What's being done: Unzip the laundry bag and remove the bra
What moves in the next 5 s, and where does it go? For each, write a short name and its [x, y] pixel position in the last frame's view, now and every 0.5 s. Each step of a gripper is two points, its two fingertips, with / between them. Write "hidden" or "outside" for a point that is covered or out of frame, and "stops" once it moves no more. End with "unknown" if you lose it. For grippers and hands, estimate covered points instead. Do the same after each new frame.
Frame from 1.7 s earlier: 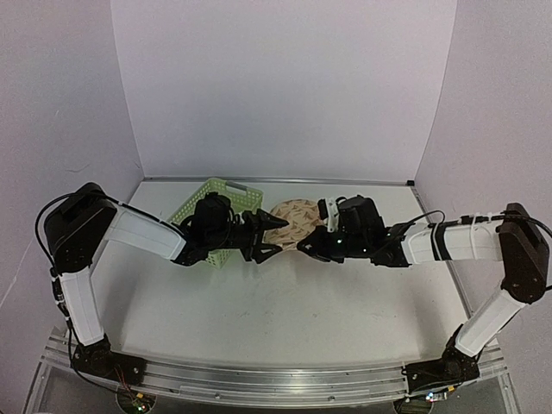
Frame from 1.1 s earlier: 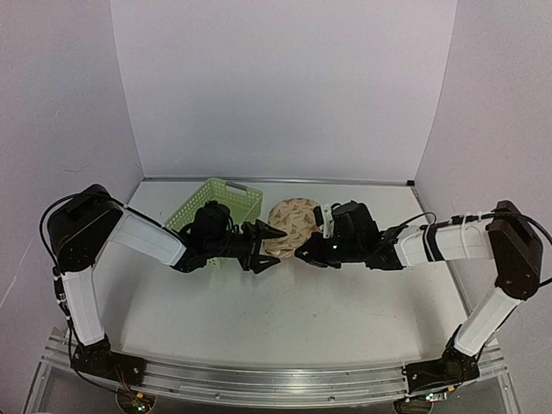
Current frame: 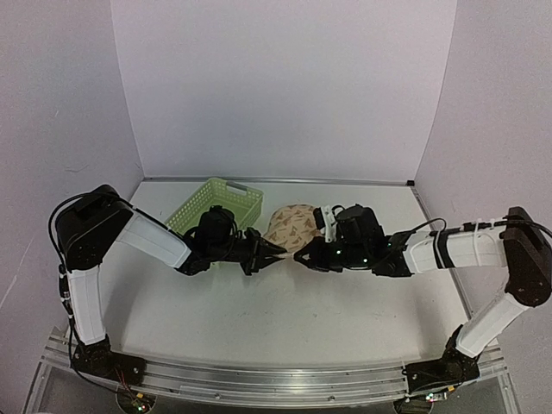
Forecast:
pink patterned laundry bag: [294, 230] [303, 237] [312, 244] [316, 246] [322, 247] [320, 250] [317, 247] [316, 243] [315, 245] [321, 248] [327, 251]
robot's left gripper: [283, 255]/[284, 251] [288, 256]/[289, 255] [289, 263]/[290, 262] [285, 263]/[286, 262] [294, 239]/[295, 238] [277, 242]/[289, 230] [259, 234]/[277, 217] [272, 251]/[288, 226] [277, 253]/[290, 227] [284, 244]/[291, 229] [290, 240]/[291, 239]
robot's right gripper: [296, 257]/[296, 257] [312, 267]/[313, 267] [341, 264]/[341, 264] [345, 264]/[346, 264] [347, 270]/[348, 270] [329, 266]/[329, 266] [308, 246]/[309, 246] [302, 241]/[303, 241] [300, 240]/[301, 240] [302, 247]/[302, 248] [303, 245]/[303, 245]

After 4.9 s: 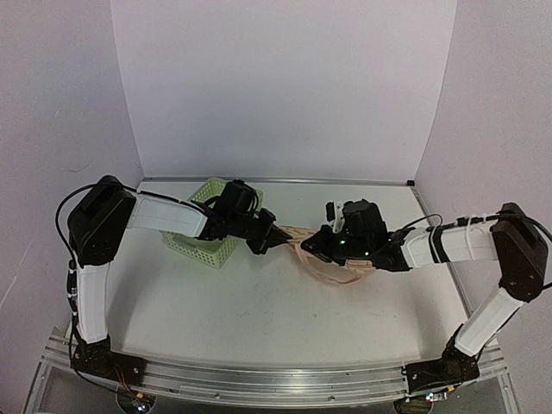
pink patterned laundry bag: [327, 251] [328, 251] [328, 252] [330, 252] [331, 252] [333, 252] [327, 248] [322, 245] stops
robot's left gripper: [290, 240]/[290, 239] [292, 241]/[292, 240] [293, 236]/[293, 235] [288, 229]/[289, 228] [301, 215]/[301, 215] [302, 229]/[305, 226] [282, 227]/[297, 215] [287, 233]/[305, 218] [290, 254]/[310, 238] [299, 262]/[314, 249] [309, 256]/[309, 255]
robot's right gripper: [303, 245]/[303, 245] [319, 253]/[319, 253] [340, 257]/[340, 257] [366, 267]/[366, 267] [376, 274]/[377, 275] [362, 284]/[363, 284] [332, 268]/[333, 268] [310, 261]/[310, 261] [307, 262]/[308, 262] [308, 262]/[309, 262] [314, 266]/[314, 266]

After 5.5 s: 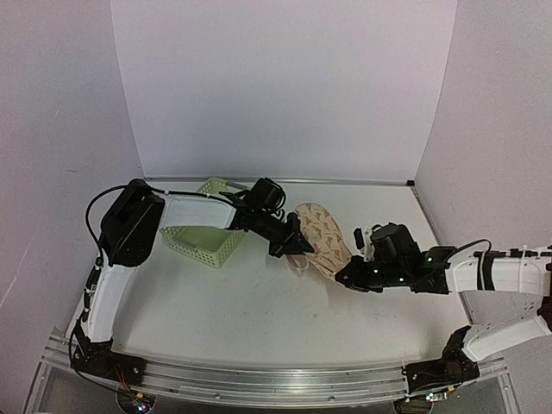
robot's left gripper: [312, 252]/[312, 252] [314, 246]/[314, 245] [317, 239]/[317, 238] [316, 233]/[320, 229] [286, 238]/[301, 229] [281, 233]/[300, 222] [276, 269]/[296, 250] [284, 263]/[301, 237] [287, 270]/[303, 243] [292, 267]/[299, 256] [296, 265]/[297, 263]
robot's right gripper: [337, 277]/[338, 277] [361, 275]/[362, 275] [364, 281]/[364, 282] [356, 284]/[356, 284] [339, 277]/[340, 277] [313, 264]/[313, 264] [309, 263]/[309, 263] [307, 261]/[308, 261] [307, 262]/[308, 262] [312, 272]/[313, 272] [326, 280]/[326, 280]

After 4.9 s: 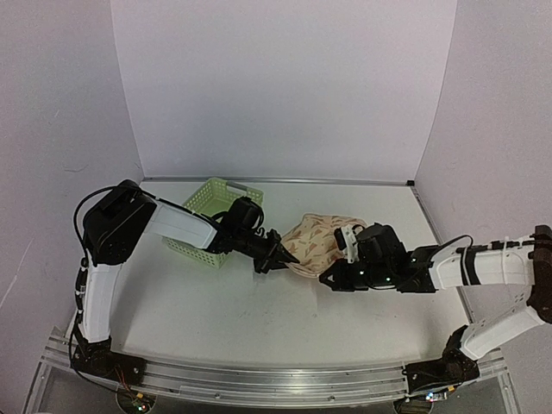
pink patterned laundry bag: [321, 244] [323, 244] [320, 245] [314, 246] [312, 250] [313, 256] [311, 260] [307, 260] [296, 260] stops
robot's left gripper: [296, 264]/[297, 263] [297, 265]/[298, 263] [295, 263]/[296, 261] [287, 269]/[288, 268] [288, 272]/[290, 270] [288, 286]/[300, 272] [271, 277]/[288, 259] [259, 244]/[284, 232] [236, 225]/[261, 217] [257, 238]/[280, 231] [259, 250]/[276, 245]
robot's right gripper: [321, 278]/[321, 278] [342, 275]/[343, 275] [342, 272]/[343, 272] [348, 260]/[365, 263] [339, 243]/[365, 251] [333, 237]/[359, 251] [326, 247]/[353, 262] [313, 245]/[340, 258] [297, 253]/[320, 260] [299, 244]/[323, 251] [307, 230]/[331, 238]

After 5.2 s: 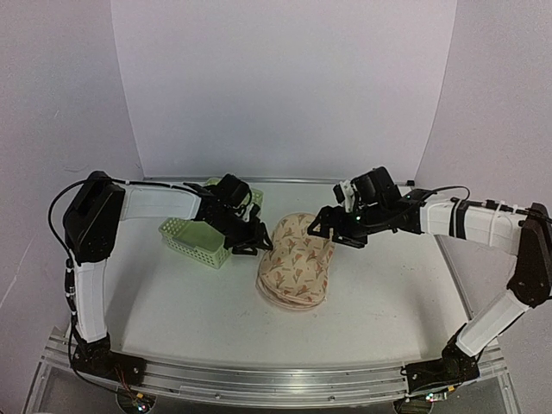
pink patterned laundry bag: [295, 262] [295, 262] [295, 262] [297, 261] [302, 262] [307, 264] [313, 267] [321, 271] [326, 273] stops
robot's left gripper: [258, 253]/[272, 249] [267, 256]/[273, 253] [269, 253]/[269, 253] [273, 238]/[273, 238] [307, 223]/[307, 222] [340, 238]/[340, 238] [353, 252]/[355, 251] [355, 253]/[366, 244] [333, 217]/[346, 207] [279, 203]/[296, 196] [249, 192]/[270, 191]
robot's right gripper: [309, 231]/[333, 239] [309, 232]/[333, 239] [310, 233]/[333, 241] [316, 232]/[340, 240] [336, 216]/[359, 224] [369, 207]/[392, 215] [386, 213]/[408, 220] [394, 216]/[417, 224] [381, 224]/[407, 232] [338, 240]/[362, 248] [305, 238]/[325, 251]

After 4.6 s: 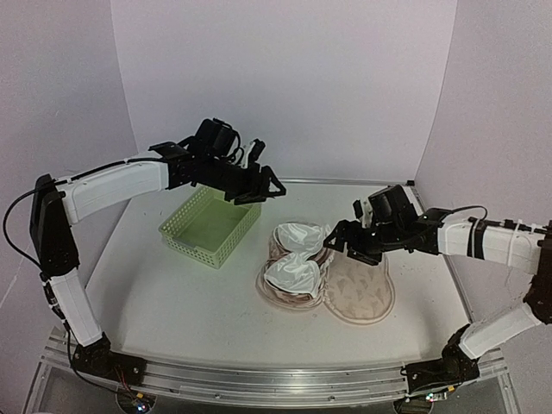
white satin bra: [297, 260] [297, 260] [297, 260] [296, 259] [293, 259] [292, 261] [290, 247] [285, 203] [258, 153] [241, 131] [229, 141]
robot's left gripper: [267, 198]/[285, 193] [243, 192]/[264, 192] [238, 194]/[259, 195] [237, 194]/[259, 195] [236, 196]/[258, 197] [223, 196]/[246, 196] [196, 194]/[219, 192] [171, 193]/[197, 190] [147, 194]/[175, 190] [135, 206]/[163, 202] [126, 215]/[155, 211]
robot's right gripper: [325, 243]/[348, 253] [301, 240]/[319, 254] [298, 244]/[314, 259] [293, 241]/[305, 253] [286, 245]/[295, 254] [290, 246]/[290, 247] [294, 216]/[294, 216] [286, 163]/[287, 164] [264, 106]/[265, 106] [246, 85]/[246, 86] [229, 105]/[230, 106]

